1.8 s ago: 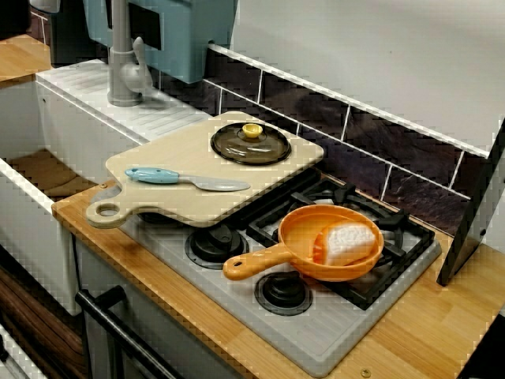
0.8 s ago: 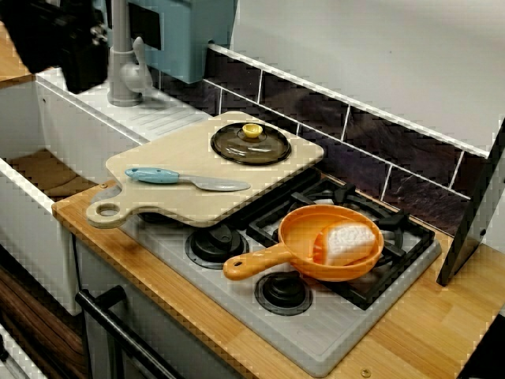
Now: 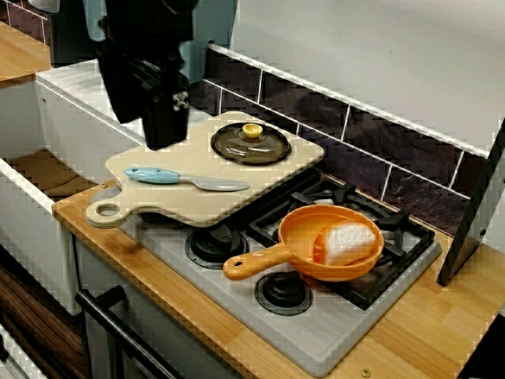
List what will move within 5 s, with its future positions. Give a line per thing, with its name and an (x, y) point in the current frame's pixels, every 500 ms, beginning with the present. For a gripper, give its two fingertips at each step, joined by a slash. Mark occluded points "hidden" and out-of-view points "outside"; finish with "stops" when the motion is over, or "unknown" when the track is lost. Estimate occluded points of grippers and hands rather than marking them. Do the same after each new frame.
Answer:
black robot gripper: (167, 144)/(131, 119) (191, 200)/(154, 168) (209, 231)/(172, 194) (218, 224)/(181, 188) (220, 223)/(183, 186) (223, 225)/(186, 188) (245, 239)/(206, 199) (262, 260)/(226, 219) (267, 271)/(232, 230) (267, 284)/(232, 244) (265, 293)/(231, 252)

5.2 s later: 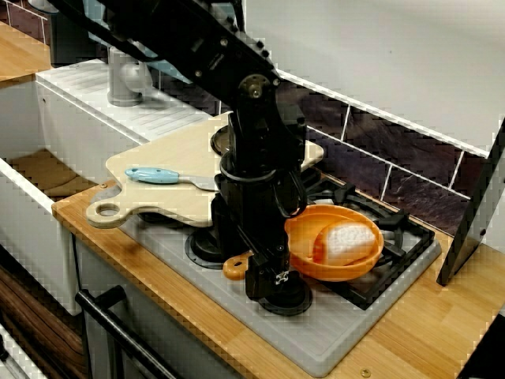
orange frying pan: (316, 246) (315, 246) (314, 246) (313, 241) (321, 215) (324, 202) (325, 204) (326, 208) stops
toy salmon sushi: (345, 244) (344, 244) (342, 243) (341, 237) (346, 209) (346, 196) (346, 198) (348, 202) (351, 208) stops
black robot gripper: (264, 295)/(230, 254) (260, 298)/(230, 260) (254, 291)/(240, 274) (252, 281)/(237, 264) (262, 253)/(248, 238) (270, 238)/(255, 224) (274, 240)/(259, 226) (278, 244)/(260, 227) (282, 249)/(248, 219) (276, 232)/(242, 204) (267, 202)/(234, 175)

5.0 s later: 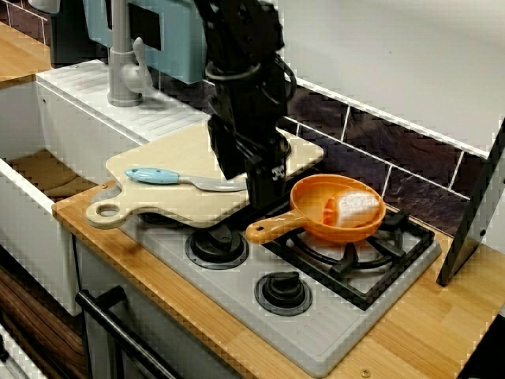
tinted lid with yellow knob: (251, 144) (251, 144) (251, 144) (251, 144) (251, 144) (251, 144) (251, 144) (251, 144) (250, 145) (250, 149) (271, 141)
black robot gripper: (267, 202)/(234, 175) (262, 157)/(236, 132) (258, 135)/(240, 112) (253, 138)/(239, 116) (258, 135)/(242, 114) (264, 133)/(245, 112) (264, 141)/(245, 120) (263, 146)/(244, 126) (256, 143)/(248, 133) (256, 145)/(247, 135) (275, 136)/(266, 127)

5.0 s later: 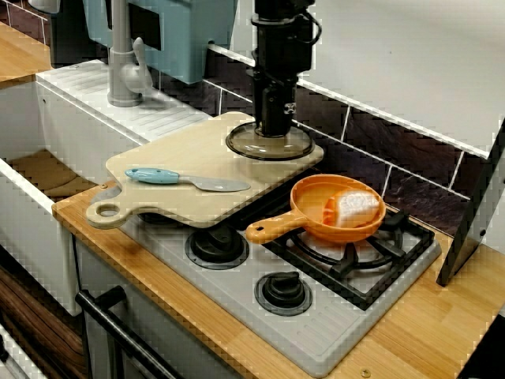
tinted lid with yellow knob: (271, 141) (306, 157) (335, 177) (335, 171) (334, 179) (334, 185) (335, 189) (333, 196) stops
black robot gripper: (275, 136)/(266, 127) (310, 152)/(300, 142) (340, 172)/(329, 161) (342, 167)/(330, 157) (342, 176)/(330, 165) (342, 181)/(331, 170) (344, 185)/(330, 172) (347, 191)/(327, 170) (318, 179)/(298, 156) (282, 162)/(262, 138) (245, 145)/(227, 120)

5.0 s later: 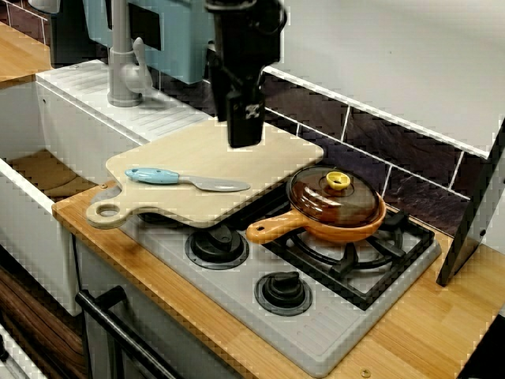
toy knife with blue handle: (186, 179) (186, 179) (186, 179) (186, 179) (186, 179) (188, 179) (185, 171) (181, 169) stops
black robot gripper: (245, 145)/(227, 120) (203, 151)/(198, 127) (166, 155)/(167, 130) (152, 170)/(155, 145) (145, 184)/(149, 159) (152, 186)/(153, 167) (153, 181)/(152, 171) (150, 176)/(149, 168) (171, 163)/(168, 158) (201, 152)/(194, 145) (228, 156)/(207, 137)

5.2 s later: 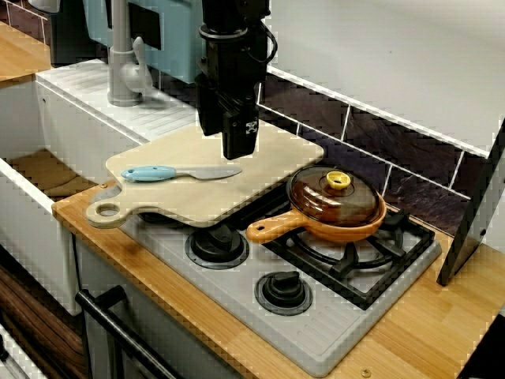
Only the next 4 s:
black robot gripper: (239, 157)/(211, 133) (270, 184)/(241, 160) (303, 222)/(270, 193) (295, 227)/(263, 198) (288, 232)/(255, 203) (279, 232)/(247, 203) (272, 231)/(242, 202) (272, 232)/(241, 203) (280, 236)/(247, 206)

